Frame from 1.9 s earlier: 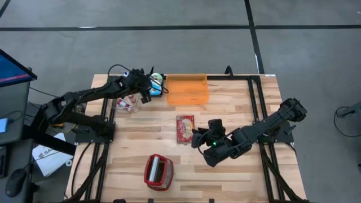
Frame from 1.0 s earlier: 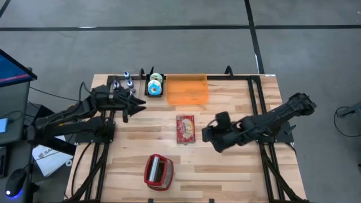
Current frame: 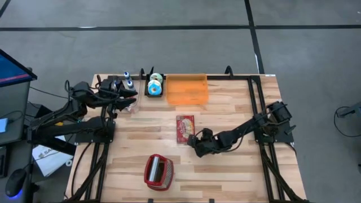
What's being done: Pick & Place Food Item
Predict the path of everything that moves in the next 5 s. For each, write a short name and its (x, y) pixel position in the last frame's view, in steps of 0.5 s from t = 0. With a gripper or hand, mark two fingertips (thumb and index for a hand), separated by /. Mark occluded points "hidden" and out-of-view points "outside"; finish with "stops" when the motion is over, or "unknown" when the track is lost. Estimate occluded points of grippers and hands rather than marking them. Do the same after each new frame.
red food box: (186, 129) (184, 125) (176, 118) (174, 103) (177, 86) (183, 86) (185, 89) stops
robot's left gripper: (138, 94)/(137, 99) (138, 95)/(137, 100) (138, 95)/(137, 100) (136, 94)/(134, 99) (134, 94)/(132, 99) (134, 94)/(132, 98) (134, 94)/(131, 99) (123, 101)/(123, 106) (138, 104)/(138, 108) (143, 119)/(143, 121) (145, 124)/(145, 124)
robot's right gripper: (191, 142)/(195, 145) (191, 132)/(192, 132) (175, 136)/(175, 136) (180, 104)/(180, 104) (184, 91)/(184, 91) (188, 89)/(188, 89) (187, 85)/(191, 85) (191, 97)/(197, 95) (197, 108)/(203, 107) (197, 115)/(202, 114) (191, 148)/(194, 146)

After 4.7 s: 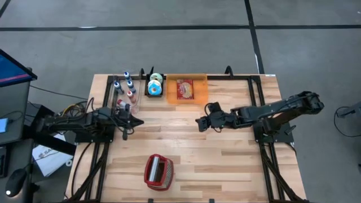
human hand: outside outside outside outside outside outside outside outside outside (2, 189)/(16, 178) (4, 179)/(21, 168)
robot's right gripper: (196, 119)/(200, 118) (178, 139)/(181, 136) (189, 125)/(189, 119) (218, 129)/(216, 123) (225, 130)/(224, 124) (228, 128)/(227, 121) stops

